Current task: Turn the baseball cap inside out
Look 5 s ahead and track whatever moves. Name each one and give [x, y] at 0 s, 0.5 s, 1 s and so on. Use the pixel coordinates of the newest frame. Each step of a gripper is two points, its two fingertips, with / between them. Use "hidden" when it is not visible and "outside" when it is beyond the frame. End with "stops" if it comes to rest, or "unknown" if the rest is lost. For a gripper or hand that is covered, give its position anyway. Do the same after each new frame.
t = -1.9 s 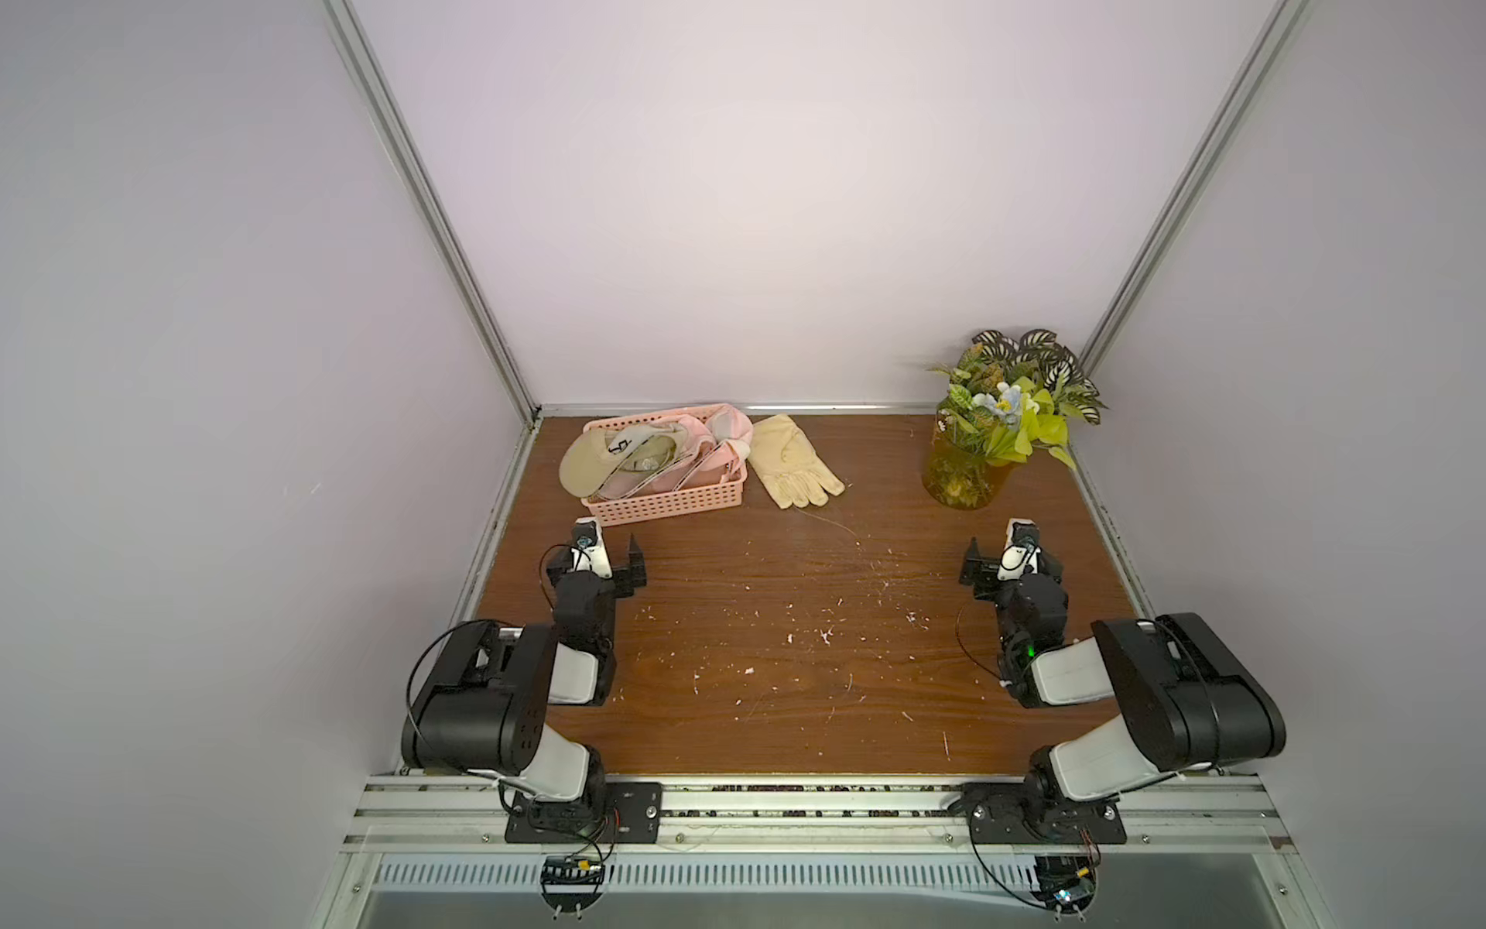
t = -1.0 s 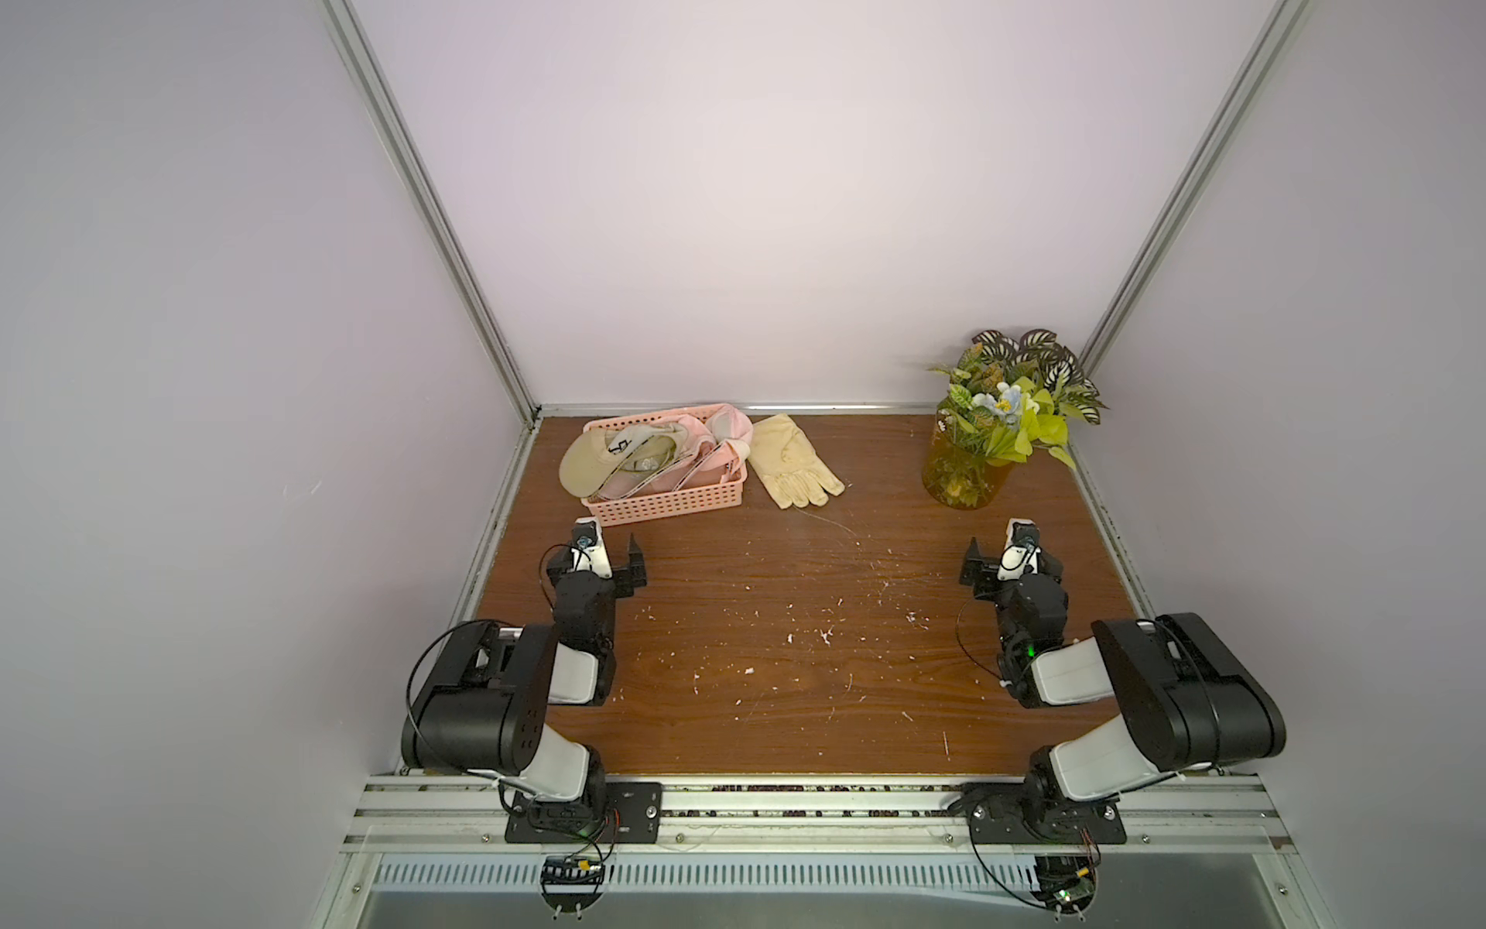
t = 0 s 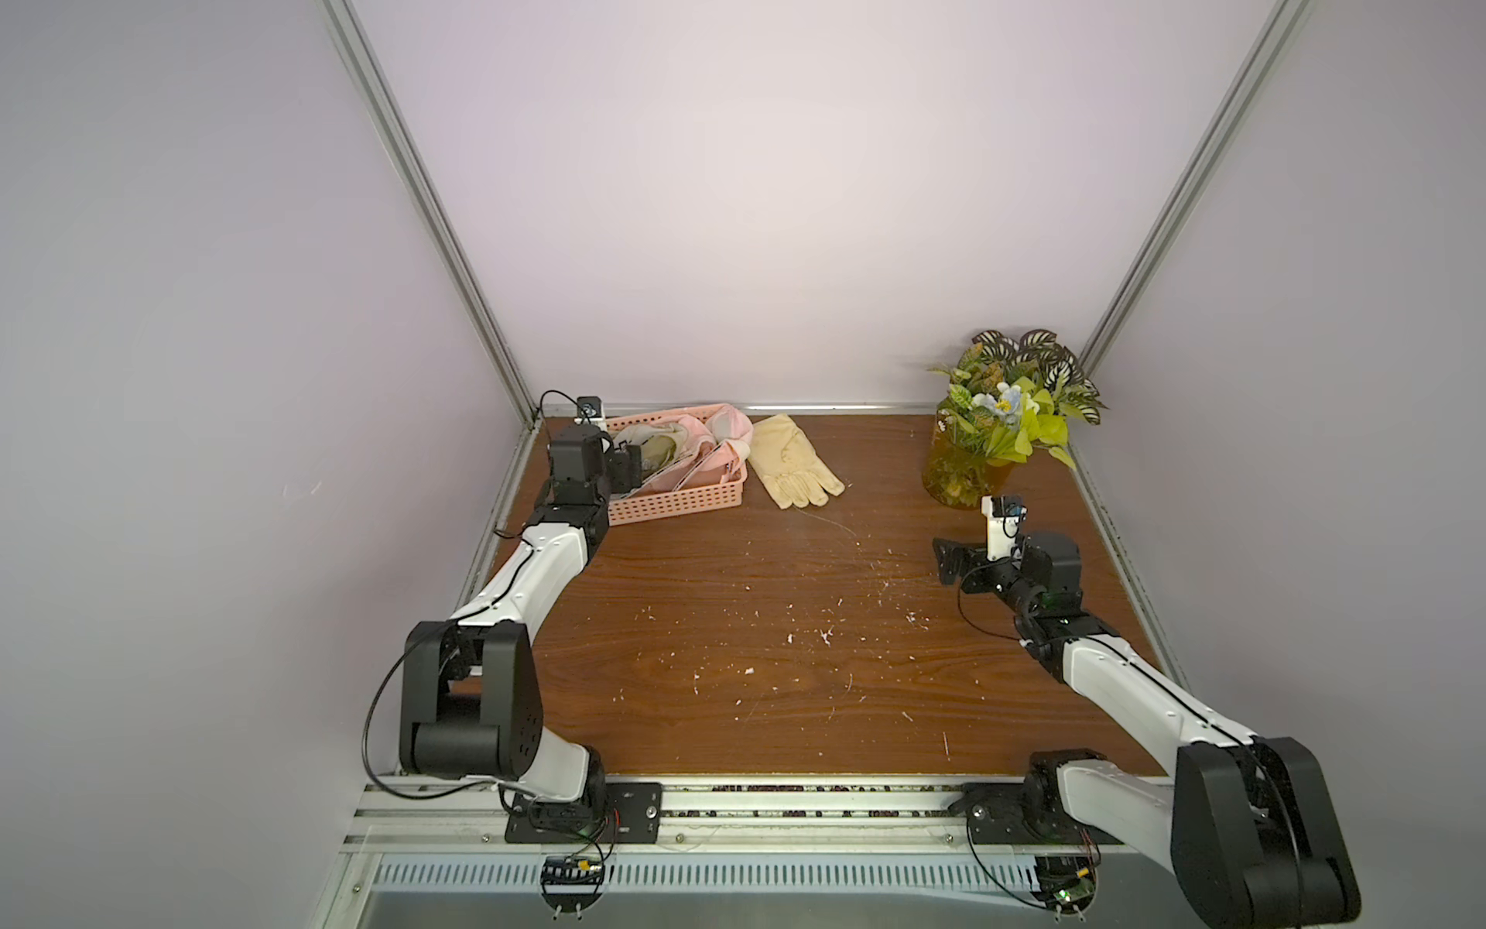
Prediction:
beige baseball cap: [627, 458] [639, 442] [650, 427] [689, 439] [770, 493] [850, 546] [847, 555] [847, 550] [839, 559] [838, 573] [838, 582]
robot's left gripper: [573, 449]/[627, 448] [613, 453]/[632, 456] [623, 436]/[626, 437] [670, 412]/[673, 413] [795, 493]/[797, 494] [830, 537]/[832, 538] [834, 542]/[841, 549] [795, 540]/[830, 569] [799, 553]/[811, 564] [803, 574]/[805, 575] [809, 577]/[811, 578]
robot's right gripper: [934, 540]/[985, 536] [927, 547]/[977, 541] [929, 540]/[979, 534] [906, 523]/[947, 505] [860, 548]/[896, 509] [861, 543]/[903, 506] [872, 538]/[875, 535] [872, 536]/[874, 536] [862, 548]/[863, 547] [877, 547]/[904, 538] [904, 545]/[947, 536]

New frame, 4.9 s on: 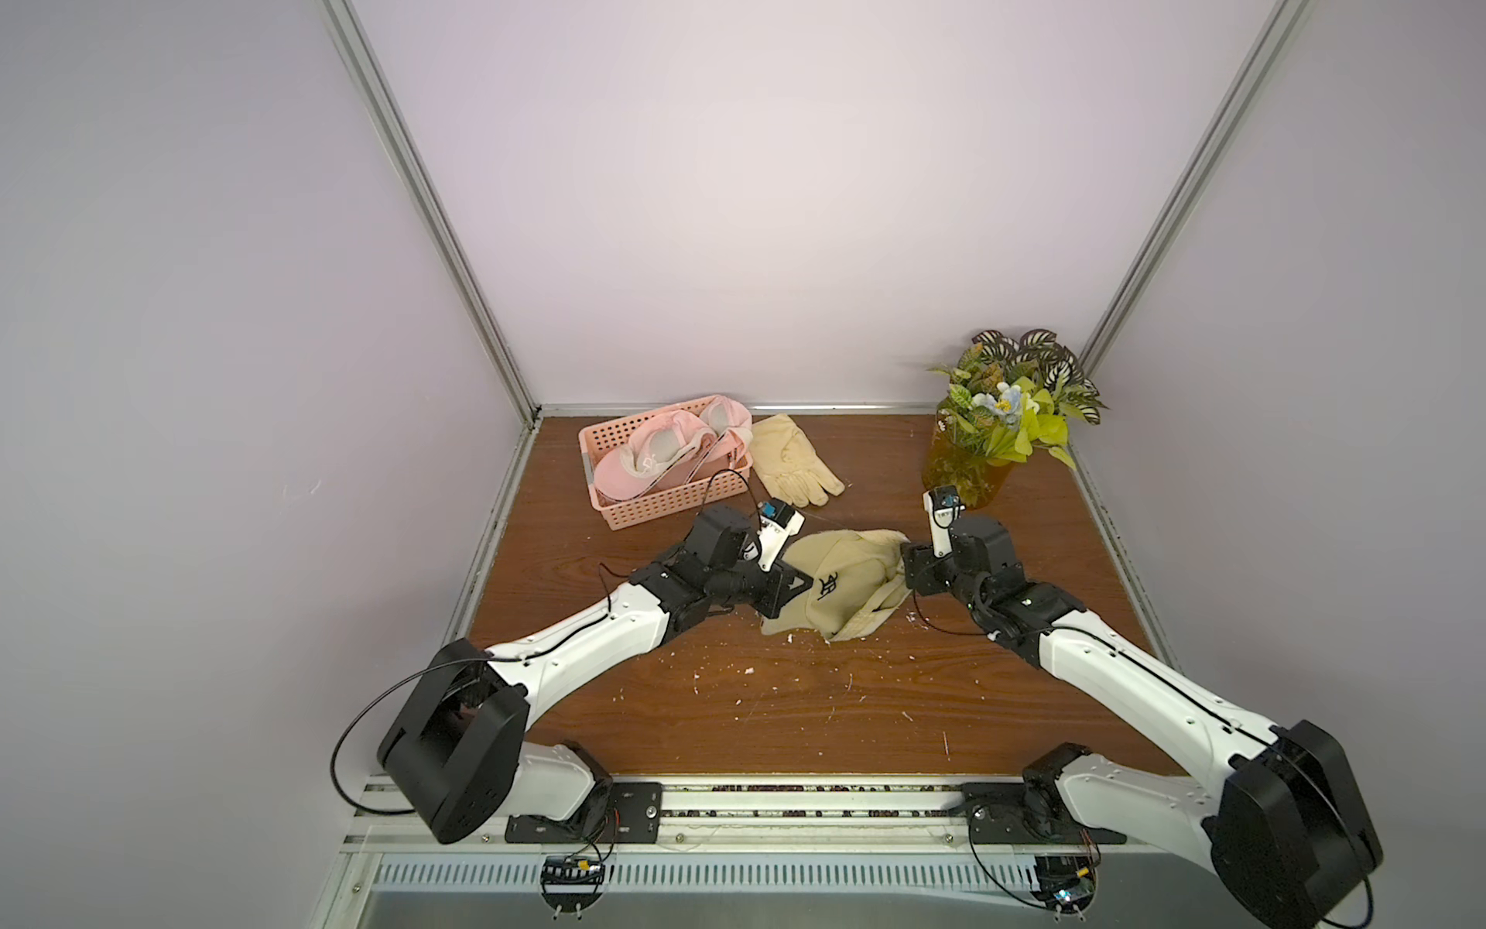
beige baseball cap: [838, 581] [835, 586] [831, 588] [829, 588] [831, 593] [828, 596] [819, 579] [812, 554] [824, 512] stops
robot's left gripper: [806, 579]/[808, 580] [808, 581]/[810, 582] [804, 581]/[807, 581] [799, 579]/[801, 580] [799, 584]/[802, 585] [793, 587]/[795, 587] [773, 571]/[775, 571] [791, 554]/[792, 553] [791, 507]/[792, 505] [809, 521]/[809, 518] [801, 523]/[823, 490]
robot's right gripper: [904, 546]/[945, 538] [886, 552]/[927, 535] [834, 583]/[844, 572] [847, 580]/[871, 572] [842, 580]/[874, 571] [846, 575]/[851, 574] [862, 559]/[866, 557] [857, 568]/[881, 544] [843, 601]/[871, 551] [830, 583]/[858, 540] [853, 539]/[855, 538]

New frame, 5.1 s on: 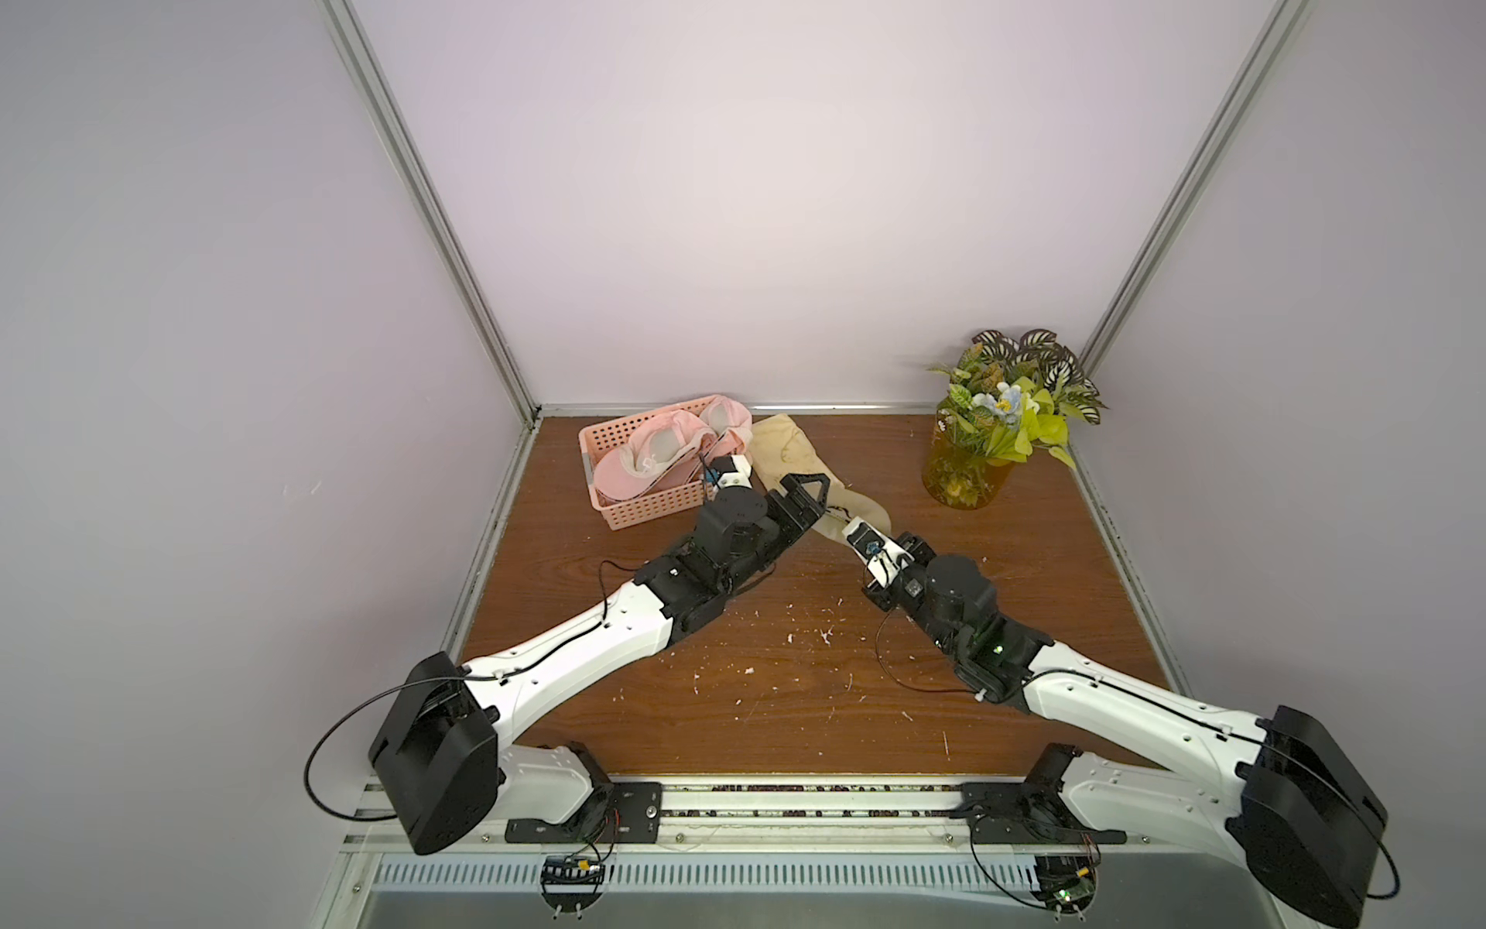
beige baseball cap: [831, 511] [826, 532] [819, 555] [810, 560] [803, 557] [802, 552] [801, 550] [797, 547] [795, 548] [796, 530] [795, 529]
robot's left gripper: [791, 511]/[824, 479] [759, 485]/[806, 500] [761, 504]/[797, 533] [796, 538]/[798, 540] [788, 535]/[790, 537] [781, 519]/[783, 520] [778, 516]/[780, 517] [773, 512]/[775, 513] [768, 508]/[770, 510] [771, 510]/[773, 511] [775, 521]/[777, 521]
robot's right gripper: [858, 531]/[860, 529] [868, 520]/[870, 518] [848, 544]/[849, 542] [840, 550]/[846, 541] [835, 572]/[845, 553] [832, 585]/[837, 566] [833, 591]/[837, 572] [831, 592]/[835, 574] [830, 599]/[830, 593] [849, 526]/[851, 526] [845, 529]/[863, 527]

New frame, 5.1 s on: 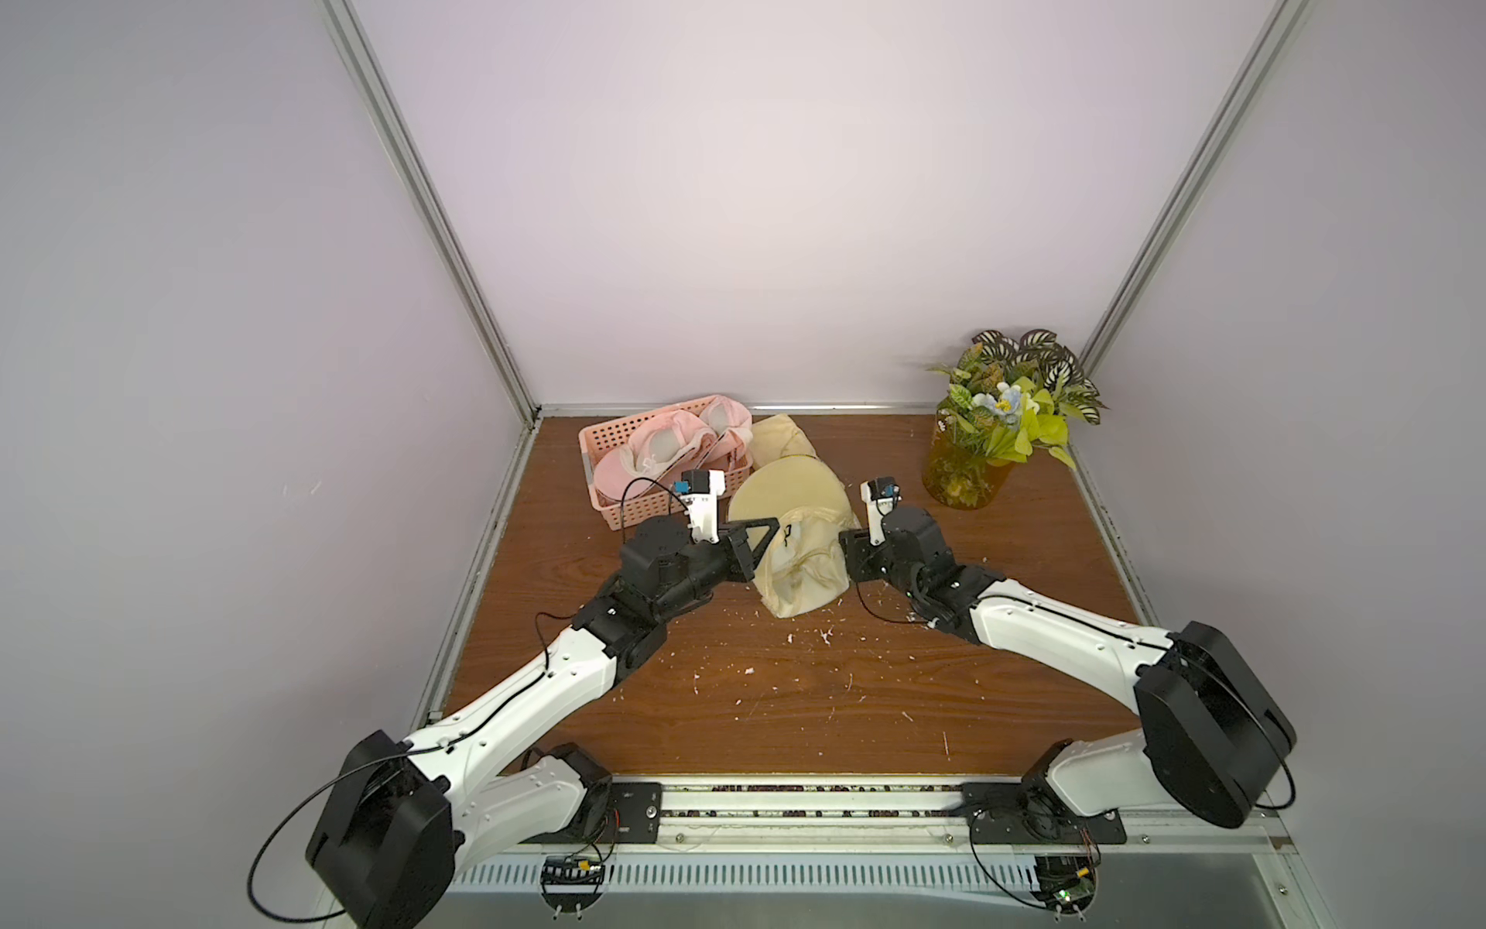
robot's left gripper: [773, 522]/[775, 522] [766, 508]/[768, 508] [770, 514]/[772, 514] [779, 513]/[781, 514] [783, 516]/[785, 516] [771, 515]/[772, 515] [741, 510]/[743, 511] [739, 516]/[742, 516] [744, 523]/[747, 523] [757, 520]/[759, 518] [747, 536]/[748, 534]
robot's right gripper: [841, 535]/[864, 531] [828, 564]/[847, 545] [835, 567]/[840, 559] [881, 525]/[882, 525] [850, 547]/[861, 545] [843, 556]/[844, 556] [835, 571]/[836, 570] [848, 567]/[849, 567] [855, 569]/[869, 564] [837, 595]/[856, 568] [803, 611]/[821, 579]

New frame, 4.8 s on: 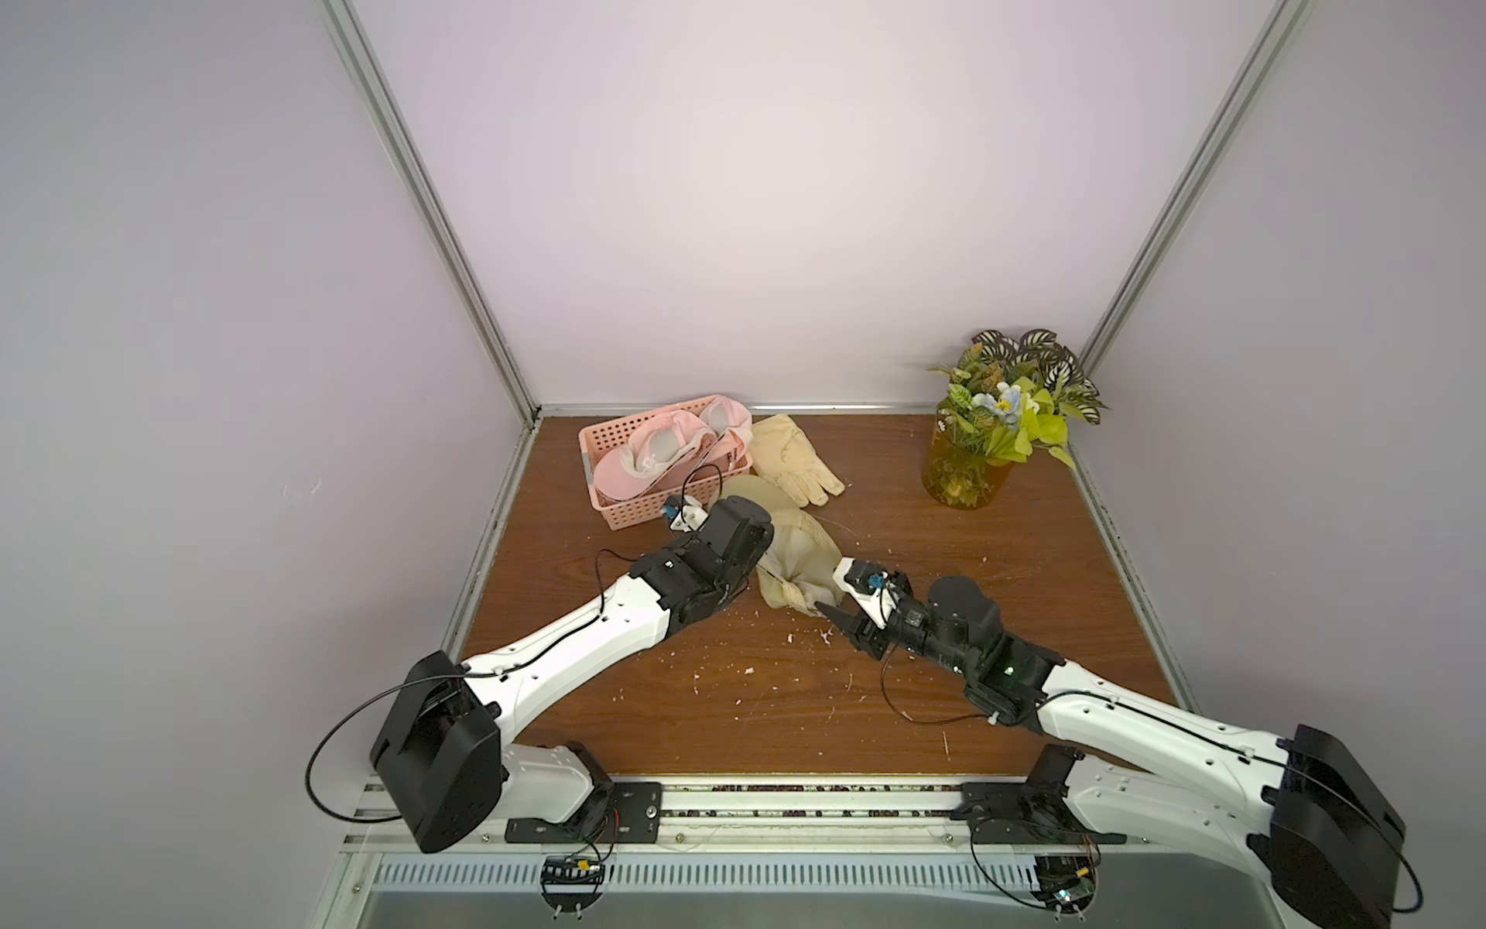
beige baseball cap: [780, 543] [775, 536] [771, 530] [787, 527] [764, 518] [764, 517] [764, 516] [764, 516] [774, 510] [784, 515] [791, 521]
robot's left gripper: [748, 536]/[750, 533] [741, 531]/[743, 529] [749, 527]/[751, 525] [762, 510]/[764, 509] [736, 508]/[738, 506] [729, 510]/[730, 507] [729, 512]/[730, 510] [729, 514]/[730, 511] [737, 510]/[739, 507] [763, 493]/[766, 493] [764, 499]/[766, 499]
robot's right gripper: [816, 603]/[835, 571] [790, 616]/[805, 583] [780, 602]/[782, 598] [777, 620]/[777, 618] [791, 619]/[803, 588] [775, 584]/[800, 556] [761, 571]/[789, 543] [787, 551]/[809, 535] [796, 560]/[797, 559] [762, 609]/[764, 604] [778, 623]/[788, 587]

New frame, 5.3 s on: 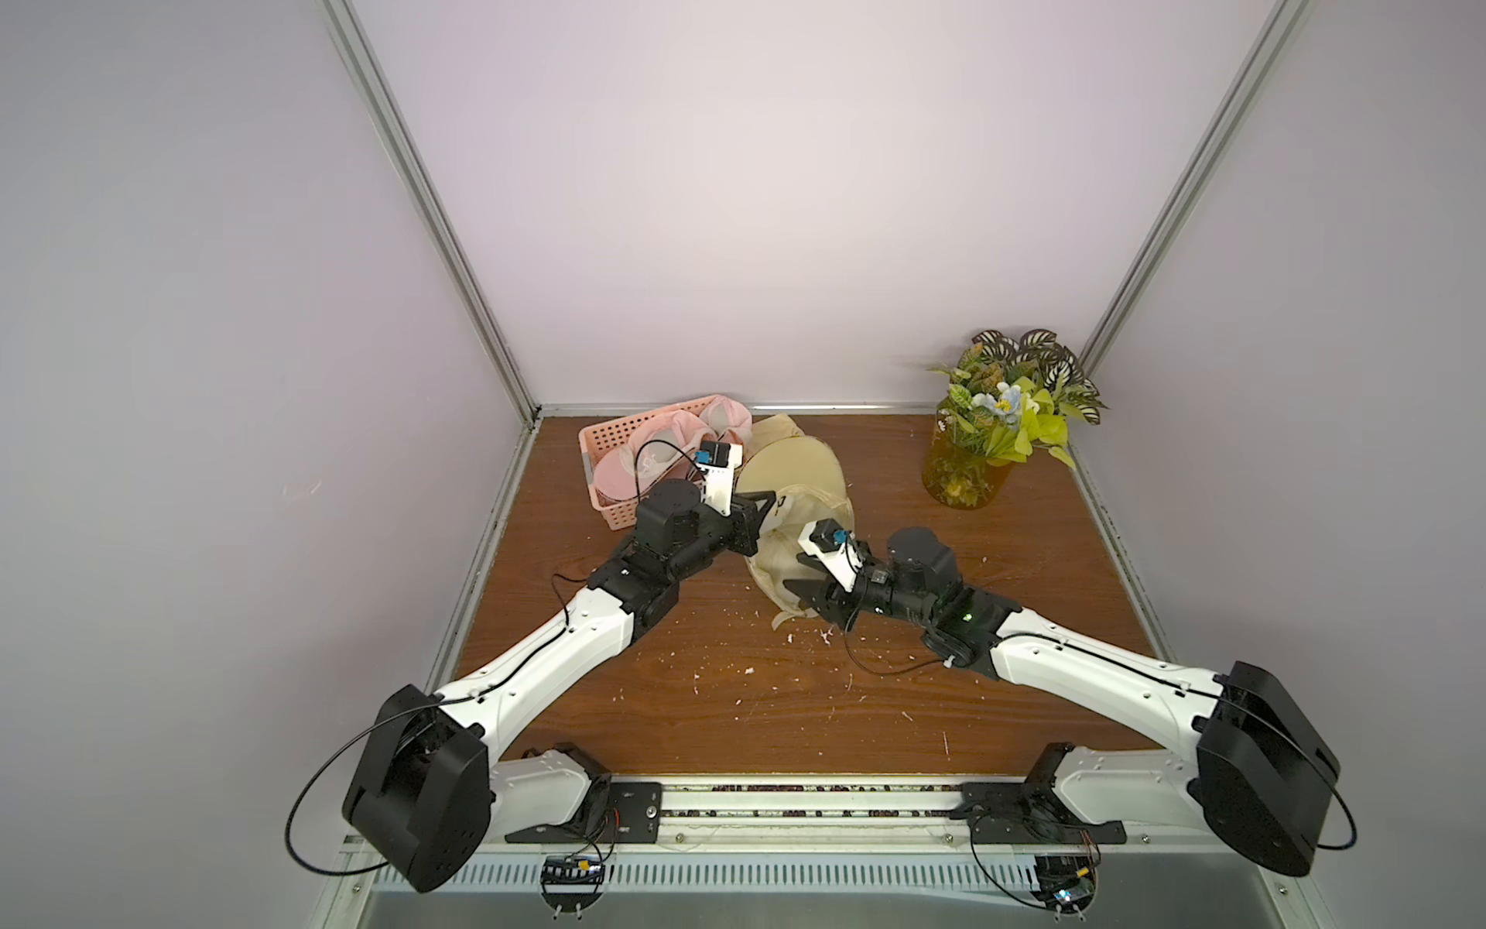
beige baseball cap: [794, 523] [817, 520] [820, 534] [820, 541] [824, 539] [818, 532] [813, 532] [794, 514] [796, 500] [809, 498] [810, 502]
robot's left gripper: [770, 495]/[772, 495] [797, 499]/[799, 499] [793, 506]/[795, 506] [795, 510]/[797, 511] [804, 510]/[805, 511] [787, 508]/[790, 509] [784, 506]/[786, 506] [759, 503]/[761, 503] [772, 487]/[775, 490] [783, 494]/[786, 497] [792, 497]/[794, 500]
robot's right gripper: [785, 582]/[798, 557] [790, 528]/[806, 514] [796, 560]/[826, 537] [802, 548]/[822, 530] [784, 534]/[803, 518] [811, 562]/[835, 545] [802, 568]/[832, 545] [834, 518]/[870, 501] [874, 487]/[890, 496] [867, 480]/[875, 496] [859, 484]/[867, 502]

